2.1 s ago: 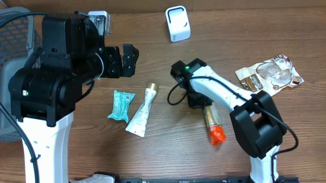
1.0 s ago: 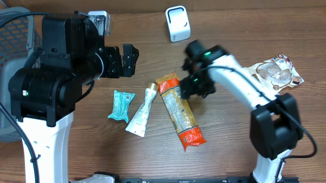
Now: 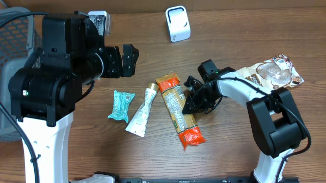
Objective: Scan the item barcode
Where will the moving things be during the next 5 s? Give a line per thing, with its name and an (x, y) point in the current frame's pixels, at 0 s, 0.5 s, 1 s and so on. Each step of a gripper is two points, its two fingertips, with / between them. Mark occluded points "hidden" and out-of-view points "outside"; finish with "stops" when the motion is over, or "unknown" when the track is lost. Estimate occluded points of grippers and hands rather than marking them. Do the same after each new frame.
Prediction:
spaghetti pack with orange ends: (180, 111) (188, 107) (192, 101) (190, 103) (190, 103) (188, 104) (187, 104) (188, 105) (186, 89) (192, 67) (201, 45)
robot's right gripper: (186, 115)/(189, 115) (195, 109)/(198, 109) (195, 106)/(201, 102) (187, 108)/(205, 100) (183, 117)/(200, 108) (187, 117)/(196, 112) (183, 118)/(196, 111) (189, 116)/(192, 115) (185, 102)/(188, 101) (182, 94)/(184, 93) (199, 64)/(203, 63)

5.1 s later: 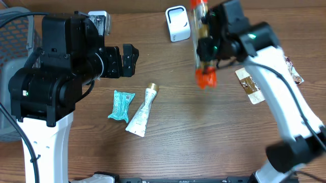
spaghetti pack with orange ends: (203, 41) (191, 15) (193, 17) (195, 18) (197, 17) (195, 19) (195, 23) (224, 42) (241, 61) (256, 78) (270, 94)
robot's right gripper: (202, 52)/(206, 51) (199, 23)/(201, 21) (202, 25)/(203, 22) (206, 22)/(207, 20) (208, 22)/(209, 19) (207, 23)/(208, 20) (206, 32)/(208, 29) (226, 65)/(230, 64) (248, 67)/(250, 69) (254, 86)/(258, 90) (265, 77)/(279, 91)

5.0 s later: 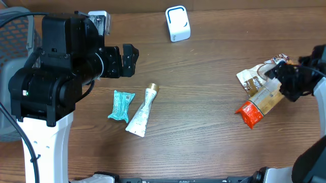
white tube with gold cap: (143, 111) (143, 111) (143, 111) (143, 111) (155, 113) (175, 106) stops
robot's right gripper: (265, 77)/(279, 91) (196, 71)/(214, 75) (154, 96)/(168, 98) (145, 109)/(156, 110) (159, 113)/(160, 113) (173, 105)/(179, 102) (183, 96)/(183, 96) (183, 112)/(183, 112) (183, 113)/(183, 113) (176, 121)/(176, 121) (174, 105)/(174, 105)

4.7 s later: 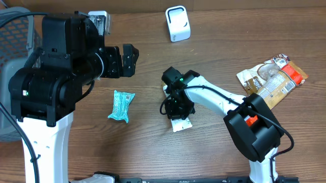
white tube with gold cap: (175, 106) (176, 106) (175, 106) (174, 106) (174, 106) (174, 106) (168, 104) (177, 106) (180, 110) (176, 108) (174, 103)
robot's right gripper: (176, 121)/(176, 121) (178, 98)/(178, 98) (177, 98)/(177, 98) (171, 101)/(174, 101) (174, 97)/(194, 92) (171, 115)/(186, 111) (171, 111)/(172, 111) (187, 107)/(187, 107) (185, 118)/(188, 116) (174, 122)/(182, 118) (175, 124)/(181, 121)

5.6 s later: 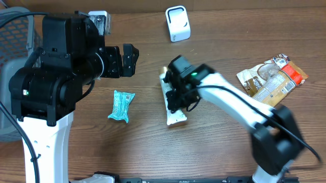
white tube with gold cap: (172, 97) (178, 84) (184, 73) (188, 57) (189, 20) (190, 15) (190, 17) (190, 19) (192, 23) (195, 24) (206, 38)
robot's right gripper: (172, 110)/(173, 109) (174, 98)/(175, 98) (179, 93)/(180, 92) (187, 62)/(188, 62) (198, 15)/(199, 15) (199, 13)/(199, 13) (201, 21)/(201, 21) (201, 24)/(202, 24) (203, 25)/(204, 24) (200, 32)/(201, 31) (204, 57)/(205, 57)

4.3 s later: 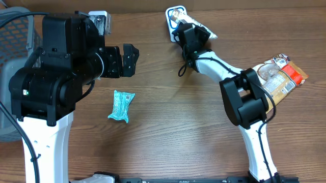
white tube with gold cap: (194, 25) (196, 23) (215, 57) (226, 78) (232, 85) stops
small teal packet: (121, 106) (121, 106) (121, 106) (121, 106) (121, 106) (121, 106) (121, 106) (121, 106) (134, 103) (154, 99) (162, 98)
robot's right gripper: (204, 32)/(204, 31) (196, 39)/(196, 38) (210, 76)/(211, 76) (226, 91)/(228, 92) (228, 95)/(243, 101) (189, 69)/(207, 70) (134, 96)/(148, 94) (125, 112)/(136, 110) (129, 114)/(129, 114) (162, 108)/(164, 108) (176, 92)/(184, 90)

